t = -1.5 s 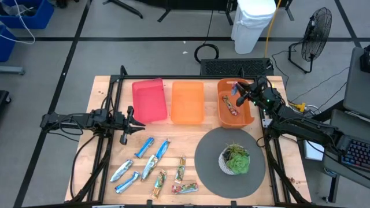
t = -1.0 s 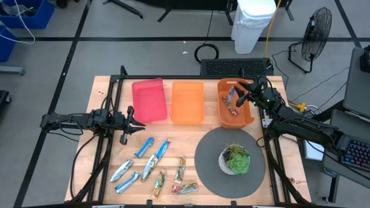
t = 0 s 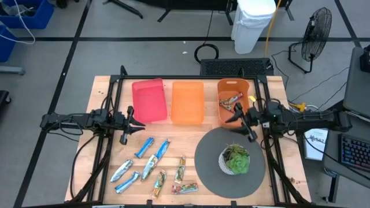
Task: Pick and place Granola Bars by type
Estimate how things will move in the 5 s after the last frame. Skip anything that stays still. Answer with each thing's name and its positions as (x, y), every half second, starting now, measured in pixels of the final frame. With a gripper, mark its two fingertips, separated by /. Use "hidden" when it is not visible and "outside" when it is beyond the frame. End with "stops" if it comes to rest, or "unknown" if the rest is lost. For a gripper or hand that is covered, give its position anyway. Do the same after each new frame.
robot's left gripper: (146, 126)/(145, 129) (143, 123)/(143, 126) (143, 123)/(142, 125) (142, 122)/(142, 125) (143, 118)/(143, 121) (151, 131)/(151, 131) (171, 173)/(171, 173) (178, 195)/(178, 195) (173, 187)/(173, 191) (175, 183)/(174, 189) (176, 179)/(175, 185)
robot's right gripper: (230, 128)/(227, 120) (228, 137)/(226, 130) (242, 139)/(239, 132) (240, 131)/(239, 125) stops

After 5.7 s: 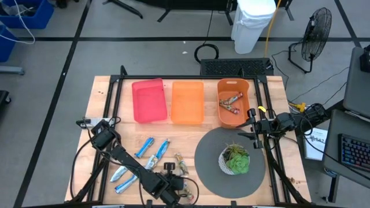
red-ended granola bar with blue back: (186, 190) (183, 183) (186, 164) (198, 148) (196, 121) (175, 112) (183, 115) (191, 119) (199, 119) (208, 120) (210, 120)
robot's left gripper: (177, 179)/(177, 180) (180, 178)/(180, 178) (184, 158)/(184, 158) (197, 142)/(197, 142) (192, 116)/(192, 116) (171, 108)/(171, 108) (174, 114)/(174, 114) (189, 115)/(189, 115) (201, 116)/(201, 116) (207, 117)/(207, 117) (207, 118)/(207, 118)
robot's right gripper: (240, 131)/(239, 126) (240, 131)/(239, 126) (240, 131)/(239, 126) (240, 131)/(239, 126) (241, 131)/(239, 125) (241, 125)/(240, 120) (225, 114)/(226, 109) (210, 113)/(211, 108) (210, 118)/(210, 113) stops

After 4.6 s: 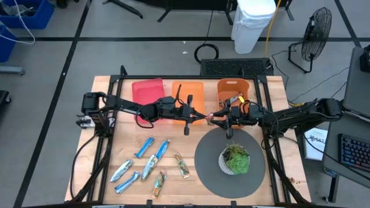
red-ended granola bar with blue back: (210, 120) (209, 120) (211, 119) (220, 117) (226, 116) (230, 116) (234, 115) (237, 110) (239, 104) (243, 97) (245, 93)
robot's left gripper: (207, 117)/(207, 117) (207, 118)/(207, 118) (199, 115)/(199, 118) (173, 114)/(173, 117) (156, 114)/(156, 116) (151, 114)/(152, 117) (148, 114)/(148, 116) stops
robot's right gripper: (210, 119)/(209, 113) (209, 116)/(209, 116) (212, 116)/(212, 116) (221, 115)/(221, 115) (230, 111)/(230, 111) (232, 112)/(232, 112) (240, 112)/(240, 112) (241, 108)/(241, 108) (245, 98)/(245, 98) (248, 94)/(248, 94) (248, 92)/(248, 92)

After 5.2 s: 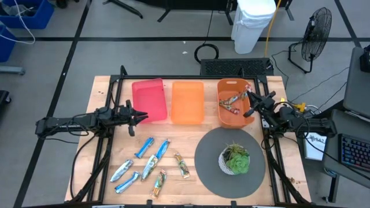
red-ended granola bar with blue back: (246, 92) (247, 87) (247, 83) (241, 90) (239, 93) (239, 93) (239, 93) (237, 93) (229, 94) stops
robot's right gripper: (250, 90)/(250, 90) (250, 84)/(250, 84) (251, 78)/(251, 78) (242, 85)/(242, 85) (240, 90)/(240, 90) (240, 90)/(240, 90) (240, 90)/(240, 90) (240, 90)/(240, 90) (237, 91)/(241, 88) (226, 106)/(226, 102) (229, 121)/(227, 116)

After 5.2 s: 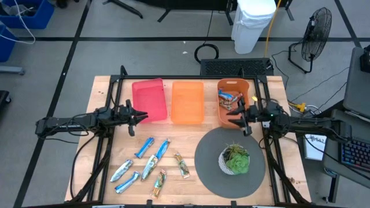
silver and blue granola bar: (121, 170) (121, 170) (121, 170) (121, 170) (121, 170) (121, 170) (121, 170) (122, 171) (122, 171) (119, 168) (115, 164)
robot's left gripper: (148, 113)/(148, 116) (148, 113)/(148, 116) (148, 113)/(148, 116) (147, 112)/(147, 114) (149, 117)/(149, 119) (153, 140)/(153, 140) (134, 161)/(134, 161) (127, 171)/(128, 171) (124, 165)/(128, 167) (125, 161)/(129, 164) (120, 155)/(125, 157)
robot's right gripper: (228, 119)/(227, 114) (233, 118)/(232, 113) (235, 114)/(235, 109) (233, 111)/(234, 107) stops

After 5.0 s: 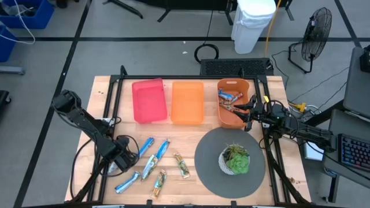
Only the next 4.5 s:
silver and blue granola bar: (115, 164) (112, 165) (118, 161) hidden hidden (138, 109) (138, 95) (139, 94) (139, 103) (138, 108)
robot's left gripper: (120, 155)/(125, 157) (115, 159)/(119, 161) (124, 155)/(124, 155) (138, 138)/(138, 138) (145, 116)/(145, 116) (137, 104)/(137, 104) (139, 92)/(139, 92) (145, 90)/(145, 90) (144, 98)/(144, 98) (138, 102)/(138, 102)

